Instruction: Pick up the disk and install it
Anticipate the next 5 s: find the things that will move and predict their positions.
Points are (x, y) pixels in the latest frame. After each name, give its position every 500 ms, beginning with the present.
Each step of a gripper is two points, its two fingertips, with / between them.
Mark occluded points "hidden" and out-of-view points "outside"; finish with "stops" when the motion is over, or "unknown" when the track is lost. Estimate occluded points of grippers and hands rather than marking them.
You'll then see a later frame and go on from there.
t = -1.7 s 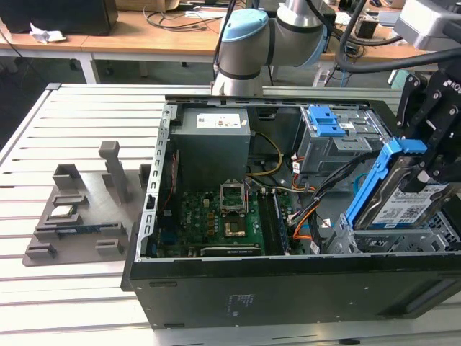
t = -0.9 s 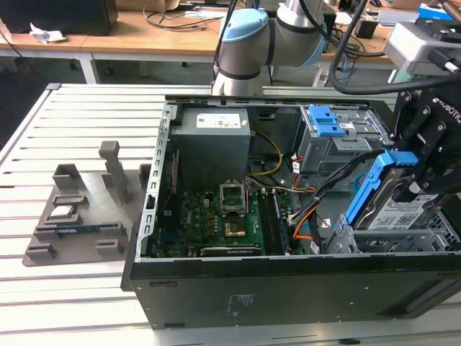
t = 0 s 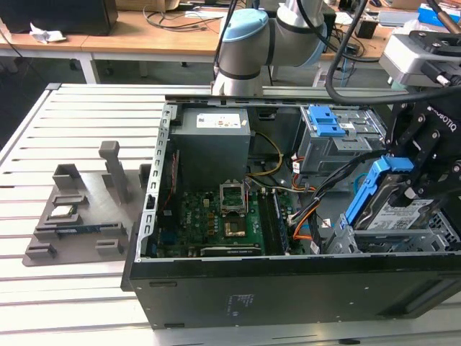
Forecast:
hard disk in blue caddy: (395, 206) (389, 216) (373, 241) stops
black robot gripper: (386, 194)/(393, 205) (384, 192)/(393, 205) (380, 187)/(394, 205) (383, 190)/(391, 200) (385, 192)/(390, 197) (389, 192)/(394, 197) (392, 192)/(396, 197) (406, 189)/(411, 194) (408, 185)/(414, 192) (408, 181)/(415, 191) (406, 180)/(413, 189)

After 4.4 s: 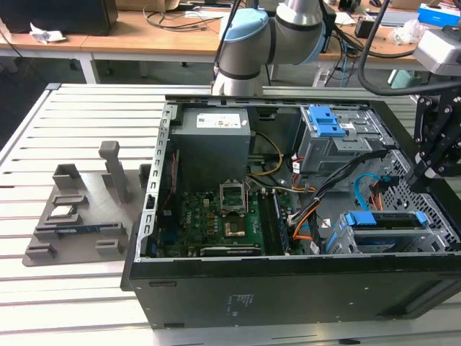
black robot gripper: (408, 182)/(415, 191) (407, 181)/(414, 189) (406, 180)/(412, 187) (405, 179)/(411, 186) (404, 181)/(410, 188) (402, 180)/(408, 187) (400, 180)/(406, 187) (397, 180)/(404, 187) (395, 180)/(402, 188) stops

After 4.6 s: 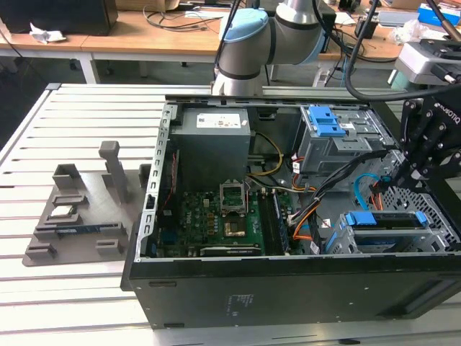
black robot gripper: (393, 179)/(402, 189) (392, 179)/(401, 190) (391, 180)/(400, 191) (389, 181)/(399, 192) (388, 182)/(398, 193) (386, 179)/(397, 192) (385, 174)/(395, 189) (381, 175)/(392, 189) (381, 177)/(390, 190) (381, 180)/(387, 189) (381, 184)/(385, 188)

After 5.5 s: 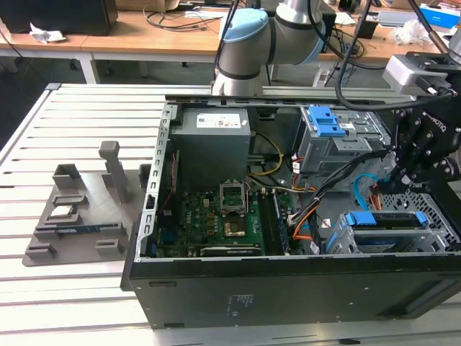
red and orange power cable: (376, 198) (382, 199) (387, 202) (390, 205) (392, 207) (395, 209) (395, 209) (389, 203) stops
black robot gripper: (383, 188)/(387, 192) (391, 199)/(395, 204) (397, 207)/(400, 212) (401, 214)/(405, 219) (403, 218)/(407, 223) (406, 223)/(409, 228) (406, 225)/(410, 230) (398, 214)/(402, 219) stops

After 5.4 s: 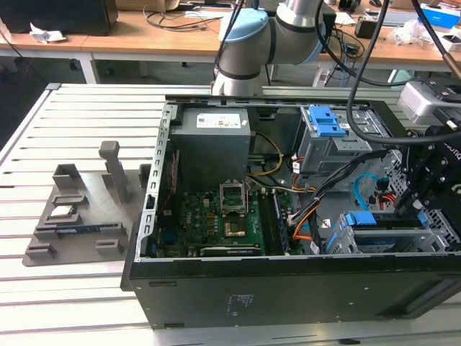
black robot gripper: (396, 213)/(400, 218) (396, 213)/(400, 218) (396, 214)/(400, 219) (396, 214)/(400, 219) (400, 204)/(405, 209) (407, 192)/(411, 197) (413, 187)/(417, 192) (413, 187)/(417, 192) (413, 186)/(417, 192) (412, 181)/(419, 192) (411, 174)/(424, 193)

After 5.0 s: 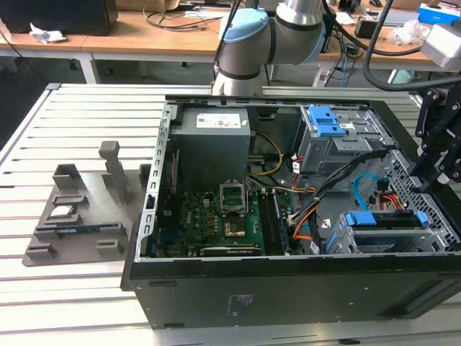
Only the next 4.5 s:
blue SATA cable: (365, 186) (365, 186) (365, 186) (365, 186) (365, 186) (366, 187) (367, 189) (369, 194) stops
black robot gripper: (411, 174)/(424, 193) (398, 175)/(411, 192) (381, 175)/(393, 193) (373, 176)/(383, 193) (372, 178)/(380, 192) (373, 182)/(380, 193) (376, 189)/(382, 199) (381, 203)/(386, 212) (382, 207)/(387, 215) (383, 209)/(388, 217)

